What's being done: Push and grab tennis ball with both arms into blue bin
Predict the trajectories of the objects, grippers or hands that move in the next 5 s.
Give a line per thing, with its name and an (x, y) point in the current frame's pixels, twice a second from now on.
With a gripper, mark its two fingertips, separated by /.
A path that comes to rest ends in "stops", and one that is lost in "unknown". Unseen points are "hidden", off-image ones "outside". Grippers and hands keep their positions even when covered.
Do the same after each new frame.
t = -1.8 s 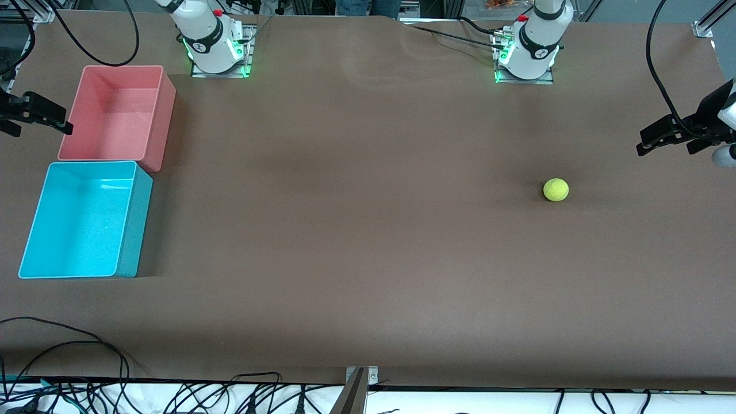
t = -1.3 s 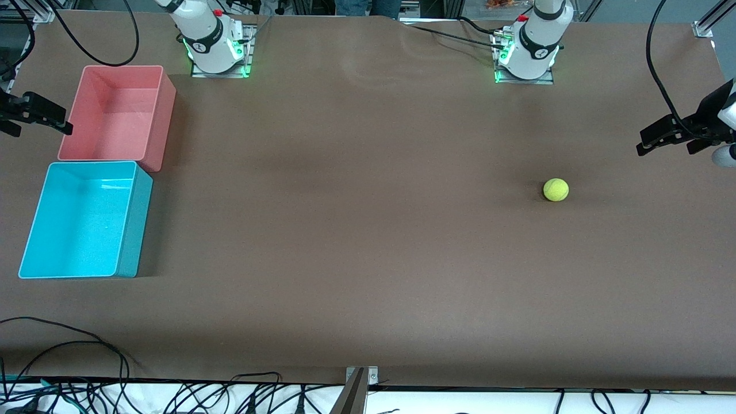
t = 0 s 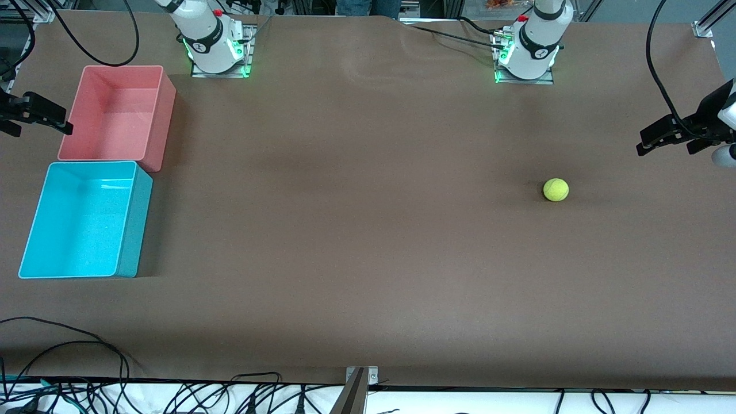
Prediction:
right gripper: (638, 153)/(641, 136) (638, 153)/(641, 136) (638, 153)/(641, 136) (638, 153)/(641, 136) (638, 153)/(641, 136) (639, 155)/(641, 138) (639, 161)/(642, 145) (651, 161)/(655, 146) (660, 164)/(659, 153) (651, 174)/(642, 167) (619, 186)/(610, 178)

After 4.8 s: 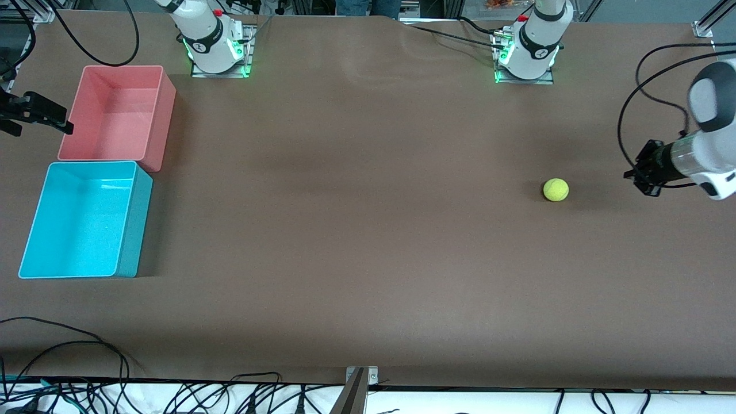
yellow tennis ball: (555, 190) (555, 190) (555, 190) (549, 189) (532, 188) (437, 181) (333, 173) (248, 165) (182, 158) stops
left gripper: (72, 130)/(67, 116) (72, 130)/(67, 116) (72, 130)/(67, 116) (72, 130)/(67, 116) (72, 130)/(67, 116) (72, 130)/(67, 116) (73, 130)/(68, 116) (123, 140)/(120, 128) (176, 150)/(175, 139) (190, 151)/(193, 136) (187, 173)/(201, 140)
right gripper: (635, 184)/(626, 175) (604, 192)/(594, 183) (602, 197)/(592, 187) (599, 198)/(591, 186) (563, 200)/(555, 188) (566, 200)/(558, 189) (619, 207)/(610, 195) (654, 198)/(651, 187) (671, 184)/(674, 175) (653, 175)/(655, 164) (658, 175)/(661, 163)

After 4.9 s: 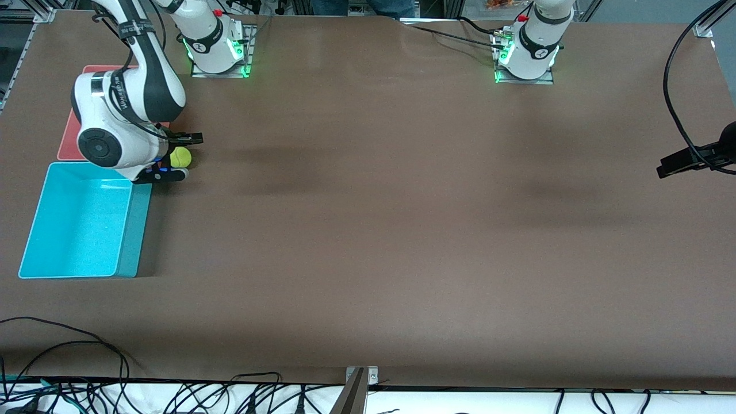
yellow tennis ball: (179, 158) (179, 158) (179, 158) (178, 158) (153, 165) (112, 169) (112, 173) (122, 179) (126, 182) stops
left gripper: (187, 174)/(201, 139) (187, 172)/(198, 144) (187, 170)/(194, 148) (186, 168)/(191, 153) (162, 172)/(167, 159) (118, 174)/(123, 161) (115, 179)/(121, 166) (115, 181)/(121, 168) (109, 169)/(112, 158) (102, 149)/(100, 141) (80, 136)/(76, 123)
right gripper: (659, 176)/(661, 163) (657, 173)/(659, 160) (654, 171)/(657, 156) (652, 168)/(655, 153) (648, 161)/(651, 146) stops

